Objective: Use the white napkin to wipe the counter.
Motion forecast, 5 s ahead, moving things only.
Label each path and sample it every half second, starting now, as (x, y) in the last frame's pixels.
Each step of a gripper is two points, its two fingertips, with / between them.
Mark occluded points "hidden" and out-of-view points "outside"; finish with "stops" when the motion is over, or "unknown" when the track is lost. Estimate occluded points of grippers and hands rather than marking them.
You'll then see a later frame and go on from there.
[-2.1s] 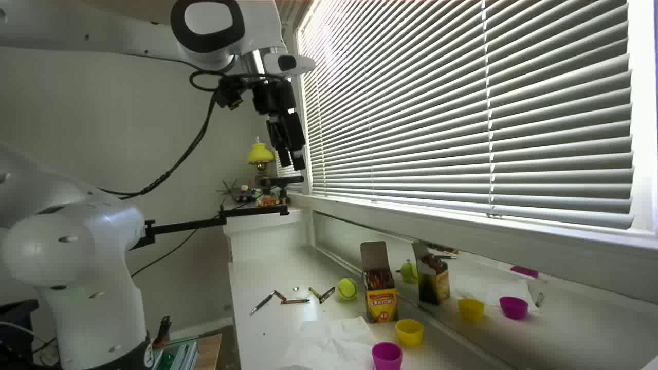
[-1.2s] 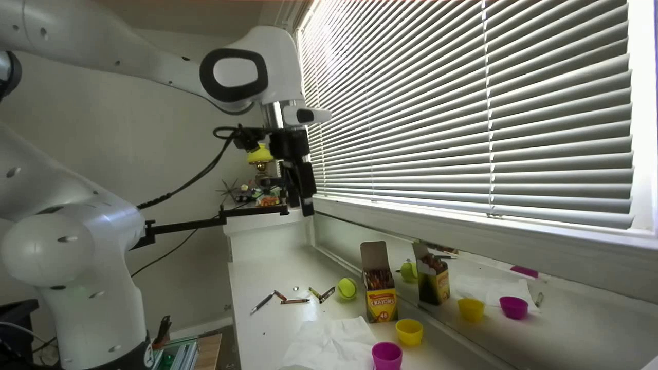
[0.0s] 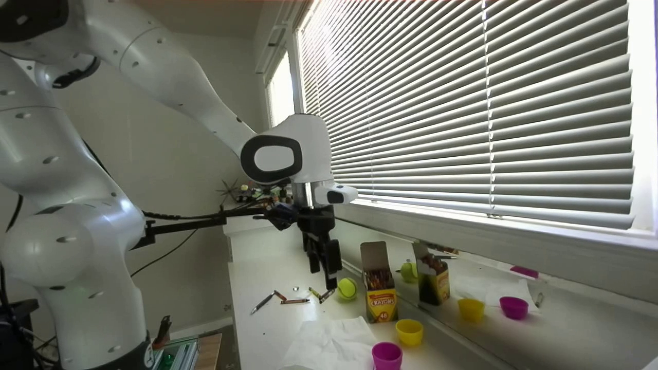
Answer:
white napkin: (329, 347) (329, 347) (329, 347) (329, 347) (329, 346) (329, 336) (331, 318) (327, 311) (319, 309) stops
gripper: (332, 287)/(317, 273) (336, 323)/(321, 304) (335, 345)/(318, 324) (334, 355)/(319, 337) (333, 352)/(325, 344) (326, 336)/(325, 335) (330, 310)/(330, 309) (323, 306)/(323, 305) (314, 304)/(313, 304) (312, 311)/(312, 310) (316, 312)/(316, 312)

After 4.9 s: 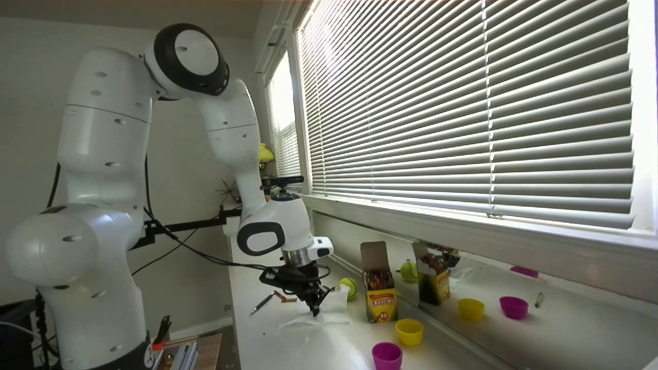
white napkin: (318, 312) (317, 310) (318, 310) (329, 310) (327, 308) (323, 309) (332, 317) (334, 320) (331, 320) (325, 316) (326, 319)
gripper: (316, 313)/(315, 312) (315, 310)/(314, 310) (314, 310)/(314, 310) (327, 312)/(326, 312) (323, 309)/(323, 309) (314, 306)/(314, 306) (325, 316)/(325, 316) (337, 325)/(337, 325) (330, 320)/(330, 320) (319, 315)/(318, 315) (324, 320)/(323, 320)

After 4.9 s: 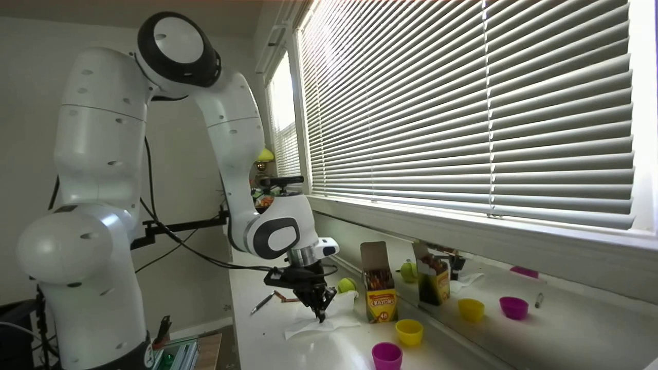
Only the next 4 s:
white napkin: (325, 319) (328, 320) (323, 310) (316, 302) (317, 304) (331, 316) (332, 328) (321, 332) (315, 330)
gripper: (321, 319)/(321, 319) (325, 320)/(324, 320) (320, 311)/(320, 311) (314, 303)/(314, 303) (313, 302)/(312, 302) (331, 314)/(330, 314) (335, 331)/(334, 331) (322, 336)/(317, 334) (326, 309)/(308, 303)

